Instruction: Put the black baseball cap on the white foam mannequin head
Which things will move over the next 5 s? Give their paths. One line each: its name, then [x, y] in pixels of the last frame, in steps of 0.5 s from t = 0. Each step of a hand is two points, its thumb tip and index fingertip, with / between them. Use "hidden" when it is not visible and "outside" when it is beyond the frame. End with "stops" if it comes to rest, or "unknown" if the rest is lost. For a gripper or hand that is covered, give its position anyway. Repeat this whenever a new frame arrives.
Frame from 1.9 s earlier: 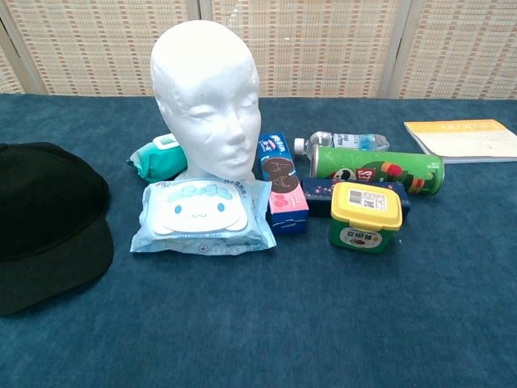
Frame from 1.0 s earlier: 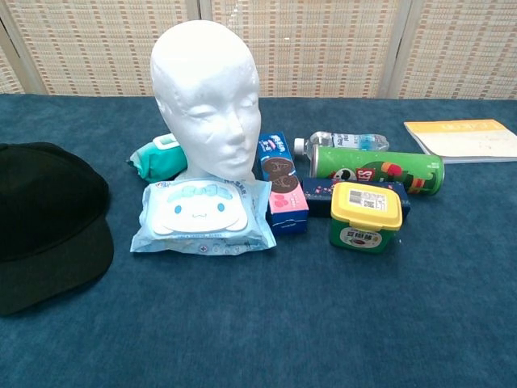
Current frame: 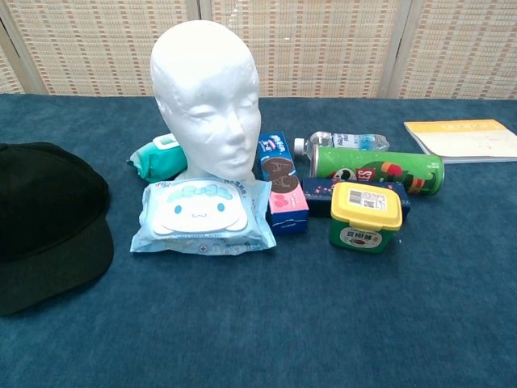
black baseball cap: [40, 222] [40, 222] [40, 222] [39, 216] [35, 203] [32, 188] [30, 184] stops
five-fingered robot hand: outside [0, 267]/[15, 227] [0, 263]/[40, 233] [0, 258]/[36, 226] [0, 245]/[14, 208] [0, 230]/[10, 190] outside [2, 247]/[0, 214] [18, 251]/[10, 223] [32, 256]/[23, 231] [40, 260]/[31, 236]

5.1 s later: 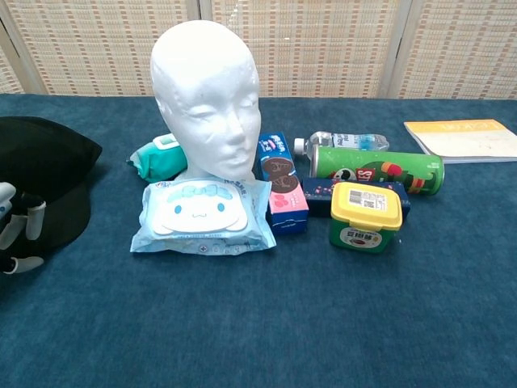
black baseball cap: [29, 183] [29, 183] [28, 173] [27, 157] [25, 147] [21, 143] [21, 143] [21, 143] [21, 143] [21, 143] [21, 138]
five-fingered robot hand: [41, 260]/[32, 237] [39, 259]/[29, 236] [31, 245]/[18, 223] [20, 218]/[9, 190] [8, 195]/[4, 162] [0, 179]/[0, 150] outside outside outside outside outside

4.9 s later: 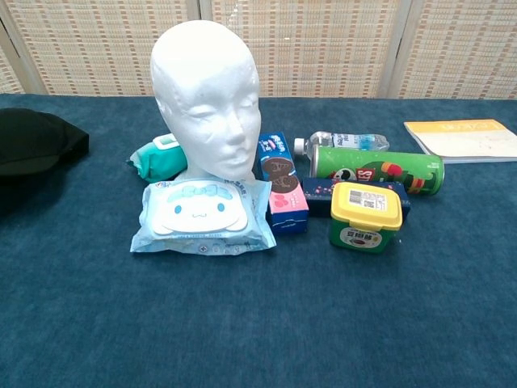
black baseball cap: [21, 141] [23, 127] [8, 58] [11, 22] [48, 0] [137, 0] [174, 0] [206, 33] [207, 61] [204, 74] [203, 82]
five-fingered robot hand: outside outside outside outside outside outside [111, 0]/[109, 0] [158, 69]/[149, 55] [149, 115]/[143, 95] [115, 129]/[127, 71] [57, 142]/[76, 55]

